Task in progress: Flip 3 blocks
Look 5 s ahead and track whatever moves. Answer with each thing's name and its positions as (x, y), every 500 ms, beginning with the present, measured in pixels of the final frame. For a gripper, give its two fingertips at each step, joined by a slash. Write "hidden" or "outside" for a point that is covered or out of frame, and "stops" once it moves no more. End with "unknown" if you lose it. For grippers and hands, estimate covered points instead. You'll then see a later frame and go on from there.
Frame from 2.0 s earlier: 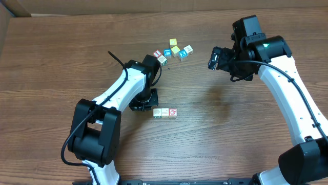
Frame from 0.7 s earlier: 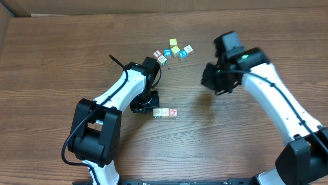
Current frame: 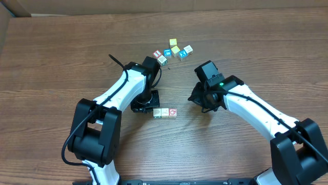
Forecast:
robot's left gripper: (148, 112)/(148, 112) (143, 110)/(143, 110) (125, 94)/(125, 94) (138, 109)/(138, 109) (147, 112)/(147, 111) (149, 112)/(149, 112) (149, 113)/(149, 113) (149, 113)/(149, 113) (149, 114)/(149, 114) (151, 113)/(151, 113) (152, 114)/(152, 114)
robot's right gripper: (197, 100)/(198, 100) (194, 101)/(194, 101) (189, 106)/(189, 106) (187, 111)/(187, 111) (183, 112)/(183, 112) (182, 112)/(182, 112) (180, 111)/(180, 111) (178, 110)/(178, 110) (179, 112)/(179, 112) stops

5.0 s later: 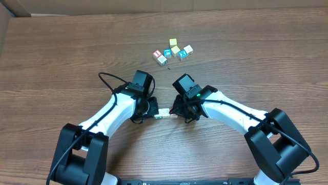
white letter block: (166, 113) (166, 114) (166, 115) (166, 116) (166, 115) (166, 116) (165, 116) (165, 116) (163, 118) (160, 119) (159, 119)
red Q block: (174, 113) (174, 114) (174, 116) (174, 117) (173, 117) (172, 118) (171, 120) (170, 122) (165, 124) (159, 126) (158, 126)
robot's left gripper: (152, 114)/(152, 114) (152, 117)/(152, 117) (152, 117)/(152, 117) (152, 116)/(152, 116) (152, 115)/(152, 115) (152, 113)/(152, 113) (151, 110)/(151, 110) (153, 106)/(153, 106) (157, 103)/(157, 103) (160, 104)/(160, 104) (156, 104)/(156, 104)
robot's right gripper: (179, 112)/(179, 112) (179, 114)/(179, 114) (179, 116)/(179, 116) (179, 117)/(179, 117) (178, 117)/(178, 117) (177, 119)/(177, 119) (174, 124)/(174, 124) (173, 125)/(173, 125) (168, 129)/(168, 129) (164, 129)/(164, 129) (166, 129)/(166, 129)

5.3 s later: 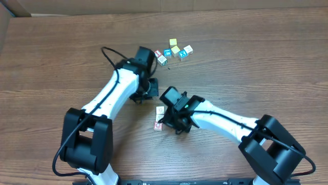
robot's left gripper: (148, 97)/(148, 97) (146, 119)/(146, 119) (150, 127)/(150, 127) (153, 128)/(153, 128) (154, 125)/(154, 125) (150, 124)/(150, 124) (152, 121)/(152, 121) (154, 117)/(154, 117) stops
robot's right gripper: (171, 123)/(171, 123) (176, 113)/(176, 113) (177, 113)/(177, 113) (177, 113)/(177, 113) (177, 114)/(177, 114) (176, 114)/(176, 114) stops

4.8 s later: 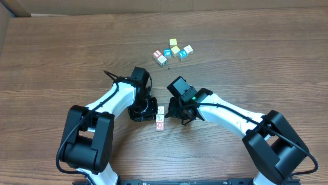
robot's left gripper: (154, 119)/(154, 119) (154, 119)/(154, 119) (154, 119)/(154, 119) (154, 119)/(154, 119) (154, 119)/(154, 119) (152, 119)/(152, 119) (153, 110)/(153, 110) (149, 112)/(149, 112) stops
robot's right gripper: (174, 112)/(174, 113) (175, 113)/(175, 113) (175, 113)/(175, 113) (175, 113)/(175, 113) (175, 113)/(175, 113) (175, 113)/(175, 113) (174, 110)/(174, 110) (171, 120)/(171, 120) (166, 122)/(166, 122) stops

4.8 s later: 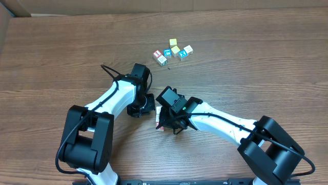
robot's left gripper: (148, 113)/(148, 113) (147, 113)/(147, 113) (132, 99)/(132, 99) (95, 101)/(116, 87) stops
robot's right gripper: (165, 122)/(165, 122) (169, 121)/(169, 121) (181, 108)/(187, 109) (189, 95)/(211, 99) (189, 97)/(212, 100) (188, 96)/(210, 99) (188, 96)/(210, 99) (187, 96)/(210, 99) (187, 96)/(210, 99) (187, 95)/(210, 98) (193, 74)/(218, 77)

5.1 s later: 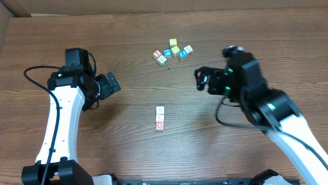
robot's right gripper: (197, 72)/(222, 75) (246, 90)/(274, 84) (277, 116)/(306, 111) (275, 118)/(302, 113) (275, 116)/(305, 100) (257, 116)/(294, 101) (241, 109)/(274, 97) (228, 110)/(255, 101) stops

